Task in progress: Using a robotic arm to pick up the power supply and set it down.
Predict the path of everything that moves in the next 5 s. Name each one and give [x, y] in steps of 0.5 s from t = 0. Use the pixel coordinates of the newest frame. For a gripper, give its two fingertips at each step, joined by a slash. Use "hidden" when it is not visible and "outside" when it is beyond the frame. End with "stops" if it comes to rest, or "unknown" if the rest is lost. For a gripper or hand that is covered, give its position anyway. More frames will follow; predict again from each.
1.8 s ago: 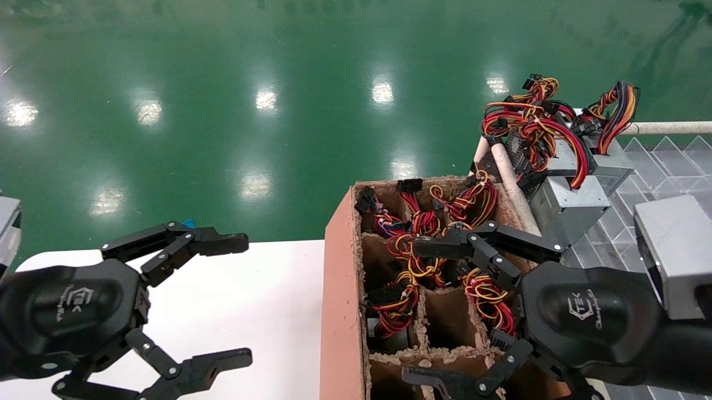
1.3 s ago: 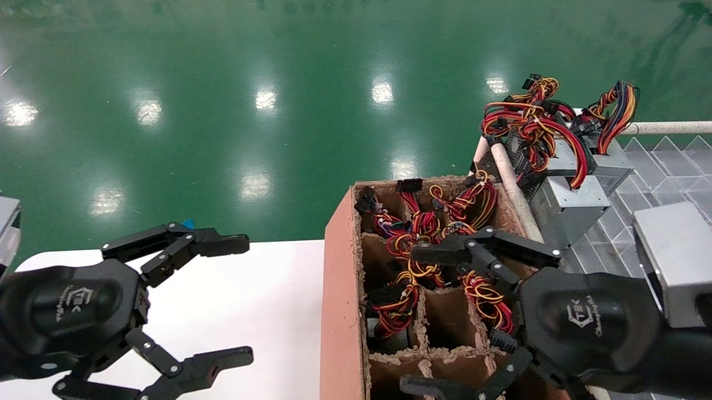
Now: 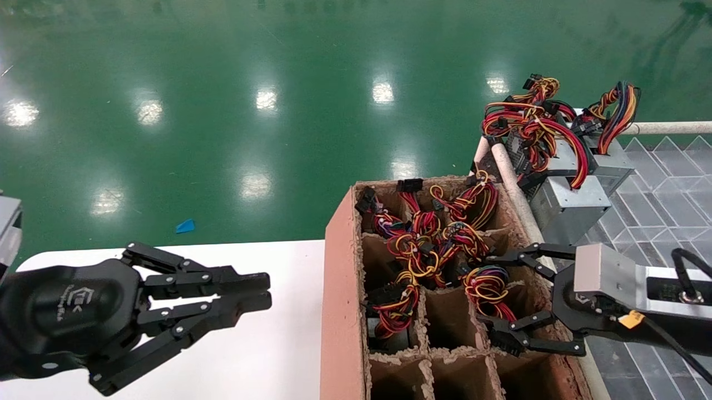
grey power supply with cable bundle: [496, 312] [496, 312] [496, 312] [519, 264] [549, 204] [583, 159] [637, 174] [688, 199] [660, 215] [641, 196] [647, 193]
robot's right gripper: [491, 322]/[497, 275] [487, 312]/[490, 288] [492, 298]/[492, 292] [507, 268]/[507, 264] [576, 152]/[577, 148] [686, 55]/[689, 49] outside outside outside [681, 126]/[683, 122] [699, 125]/[701, 122]

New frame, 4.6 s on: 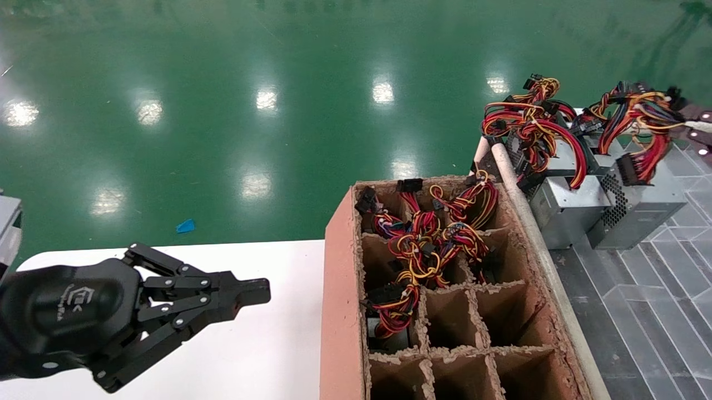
grey power supply with cable bundle: [639, 191] [648, 195] [649, 198] [633, 193] [622, 197] [620, 200] [613, 202] stops
robot's left gripper: [270, 293]/[269, 287] [270, 293]/[269, 287] [270, 293]/[269, 287] [270, 293]/[269, 287] [270, 293]/[269, 287] [270, 293]/[269, 287] [270, 293]/[269, 287] [270, 293]/[269, 287] [269, 301]/[268, 279] [264, 326]/[261, 260] [253, 347]/[251, 247]
robot's right gripper: [677, 125]/[680, 122] [710, 125]/outside [711, 124]/outside [668, 134]/[670, 131] [652, 139]/[655, 135] [655, 151]/[663, 138] [634, 164]/[656, 127] [568, 194]/[595, 137] [508, 236]/[529, 168] [455, 305]/[466, 222] [422, 390]/[423, 281]

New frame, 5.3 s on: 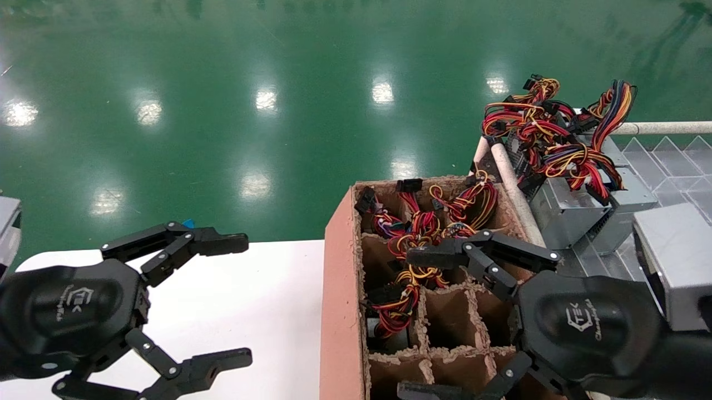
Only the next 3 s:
robot's right gripper: [422, 391]/[423, 282] [425, 381]/[427, 276] stops

